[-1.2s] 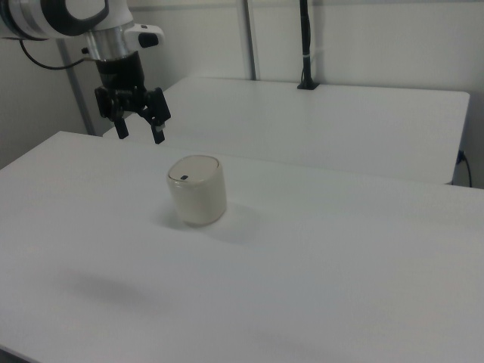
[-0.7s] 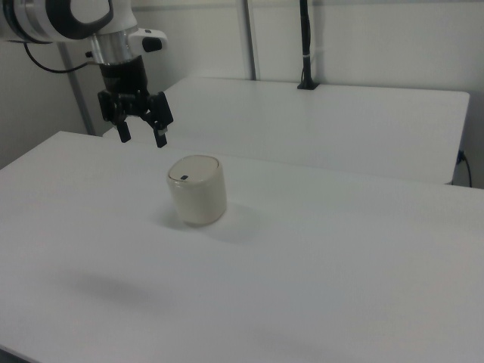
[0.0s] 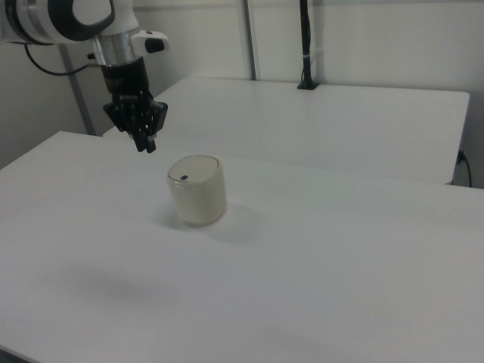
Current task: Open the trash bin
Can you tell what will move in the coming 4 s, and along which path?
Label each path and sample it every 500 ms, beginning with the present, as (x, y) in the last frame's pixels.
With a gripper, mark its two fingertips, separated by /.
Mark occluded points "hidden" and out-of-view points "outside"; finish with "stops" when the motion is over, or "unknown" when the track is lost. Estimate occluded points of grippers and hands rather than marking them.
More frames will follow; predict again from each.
cream trash bin lid: (194, 168) (194, 168) (194, 168) (196, 161) (198, 155) (200, 149) (200, 146) stops
gripper: (154, 151)/(144, 150) (166, 142)/(166, 142) (176, 153)/(176, 153) (183, 171)/(183, 171) (185, 175)/(185, 175) (176, 154)/(176, 154) (162, 139)/(161, 139) (162, 143)/(159, 142) (174, 142)/(147, 137)

